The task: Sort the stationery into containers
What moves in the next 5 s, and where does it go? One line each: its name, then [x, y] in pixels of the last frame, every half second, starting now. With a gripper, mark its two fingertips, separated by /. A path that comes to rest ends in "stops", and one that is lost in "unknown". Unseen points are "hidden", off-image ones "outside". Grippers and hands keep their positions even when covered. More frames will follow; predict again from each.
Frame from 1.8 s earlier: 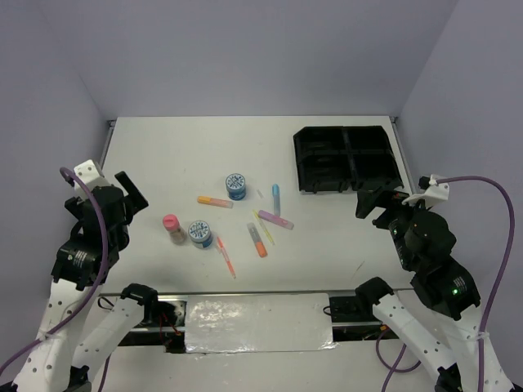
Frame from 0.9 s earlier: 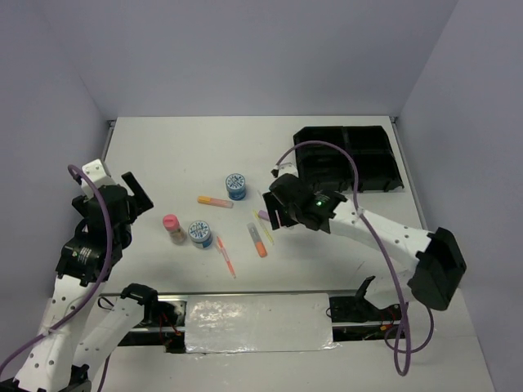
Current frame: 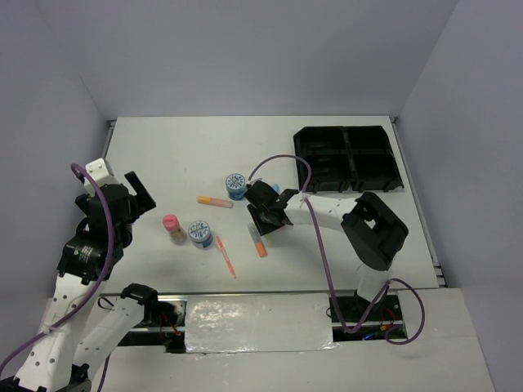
thin yellow pen: [264, 228] [267, 225] [284, 209] [305, 195] [328, 199] [328, 204] [327, 207] [325, 208] [313, 213] [287, 223] [271, 222]
small clear pen cap: hidden hidden hidden [260, 194] [260, 194] [260, 194] [260, 194] [260, 194] [259, 187] [257, 172] [256, 173]
robot's left gripper: [112, 204]/[143, 190] [113, 204]/[143, 190] [117, 203]/[147, 189] [202, 174]/[229, 163] [252, 189]/[276, 180] [246, 194]/[266, 185] [247, 197]/[264, 188] [251, 197]/[259, 193] [258, 196]/[258, 196] [261, 170]/[261, 170] [255, 180]/[255, 180]
robot's right gripper: [262, 231]/[271, 227] [264, 231]/[268, 230] [264, 228]/[264, 228] [308, 200]/[308, 200] [336, 208]/[336, 208] [331, 212]/[331, 212] [327, 214]/[327, 214] [326, 214]/[326, 214] [323, 215]/[323, 215] [288, 228]/[288, 228] [270, 227]/[270, 227]

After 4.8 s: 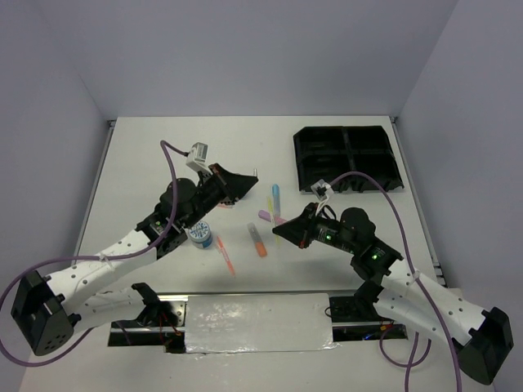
thin yellow pen: [273, 222] [269, 221] [266, 219] [266, 216] [266, 212] [265, 210] [264, 207] [265, 205] [262, 203] [263, 204] [267, 206]
robot's right gripper: [274, 228]/[274, 228] [267, 228]/[267, 228] [266, 226]/[266, 226] [266, 221]/[266, 221] [265, 218]/[265, 218] [266, 215]/[266, 215] [264, 211]/[264, 211] [264, 209]/[264, 209] [261, 207]/[261, 207] [264, 210]/[264, 210] [268, 210]/[268, 210]

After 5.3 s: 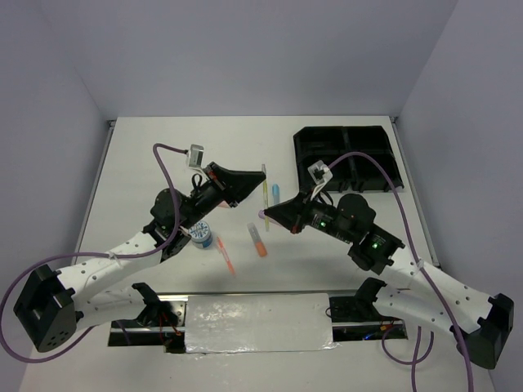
thin yellow pen: [266, 204] [263, 200] [258, 203] [257, 206] [290, 207] [330, 193] [329, 196] [328, 197] [328, 198] [328, 198] [323, 201]
small clear pen cap: [264, 171] [261, 167] [257, 171] [251, 162] [242, 175] hidden hidden hidden hidden hidden hidden
robot's left gripper: [264, 176]/[264, 176] [262, 172]/[262, 172] [256, 175]/[256, 175] [251, 168]/[251, 168] [241, 175]/[241, 175] [236, 234]/[236, 234] [235, 241]/[239, 241] [232, 241]/[246, 239] [233, 238]/[245, 237] [235, 235]/[246, 235] [242, 235]/[243, 235]
robot's right gripper: [266, 208]/[266, 208] [265, 203]/[265, 203] [259, 208]/[259, 208] [257, 212]/[257, 212] [288, 213]/[288, 213] [330, 198]/[330, 198] [326, 204]/[326, 204] stops

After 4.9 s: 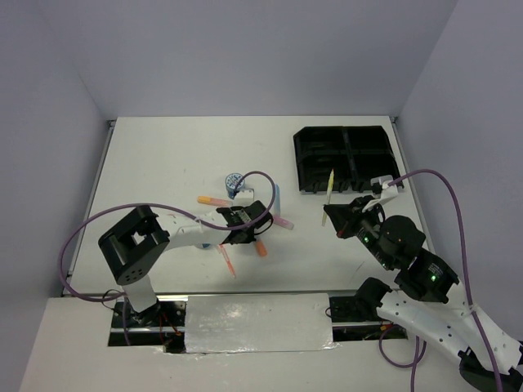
thin yellow pen: [328, 198] [305, 210] [276, 219] [261, 224] [258, 223] [258, 221] [259, 219] [259, 215] [260, 211] [262, 206] [260, 200]
robot's left gripper: [241, 235]/[243, 235] [239, 237]/[240, 237] [239, 183]/[240, 183] [247, 177]/[247, 177] [249, 179]/[249, 179] [251, 181]/[252, 181] [252, 184]/[253, 185] [253, 187]/[254, 187] [253, 183]/[253, 184] [255, 179]/[255, 180] [257, 176]/[257, 176]
robot's right gripper: [326, 205]/[326, 205] [313, 210]/[313, 210] [272, 228]/[272, 228] [261, 231]/[261, 231] [258, 230]/[258, 230] [259, 229]/[259, 229] [260, 226]/[260, 226] [260, 222]/[260, 222] [260, 216]/[260, 216] [263, 210]/[263, 210] [262, 205]/[262, 205]

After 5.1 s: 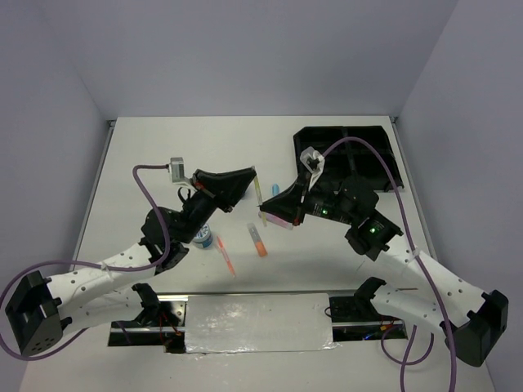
thin yellow pen: [260, 198] [259, 181] [305, 133] [336, 129] [359, 130] [369, 132] [365, 142] [367, 145] stops
small clear pen cap: [254, 171] [256, 156] [306, 111] hidden hidden hidden hidden hidden hidden [376, 143] [376, 143]
robot's left gripper: [256, 174]/[256, 174] [241, 171]/[261, 176] [165, 168]/[194, 162] [164, 211]/[197, 214] [168, 212]/[199, 216] [171, 213]/[202, 218] [172, 213]/[203, 219] [172, 213]/[203, 219] [166, 211]/[197, 214] [139, 212]/[171, 205] [111, 218]/[143, 203]
robot's right gripper: [261, 203]/[261, 203] [260, 188]/[260, 188] [300, 143]/[300, 143] [346, 123]/[346, 123] [362, 132]/[362, 132] [371, 132]/[371, 132] [367, 143]/[367, 143] [362, 137]/[367, 146] [352, 115]/[366, 133] [246, 153]/[269, 150] [221, 243]/[239, 231]

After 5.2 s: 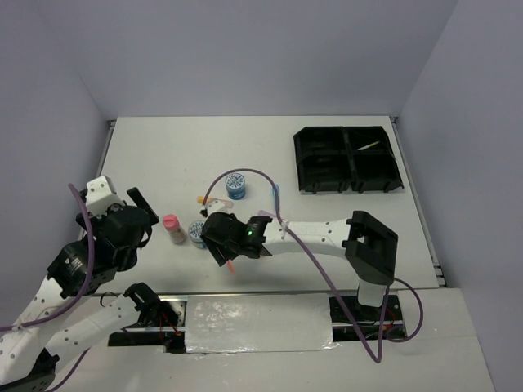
thin orange pen: [226, 257] [226, 257] [228, 255] [241, 246] [264, 235] [284, 226] [295, 224] [296, 226] stops
robot's left gripper: [113, 218]/[145, 203] [113, 217]/[144, 202] [113, 216]/[145, 202] [113, 216]/[144, 202] [152, 215]/[181, 203] [202, 239]/[230, 228] [210, 247]/[232, 237] [209, 247]/[228, 237] [210, 247]/[225, 239] [211, 246]/[221, 240] [213, 249]/[221, 244]
robot's right gripper: [218, 255]/[235, 243] [224, 265]/[237, 255] [224, 261]/[232, 255] [233, 253]/[233, 253] [262, 233]/[262, 233] [285, 229]/[285, 229] [295, 230]/[295, 230] [298, 231]/[298, 231] stops

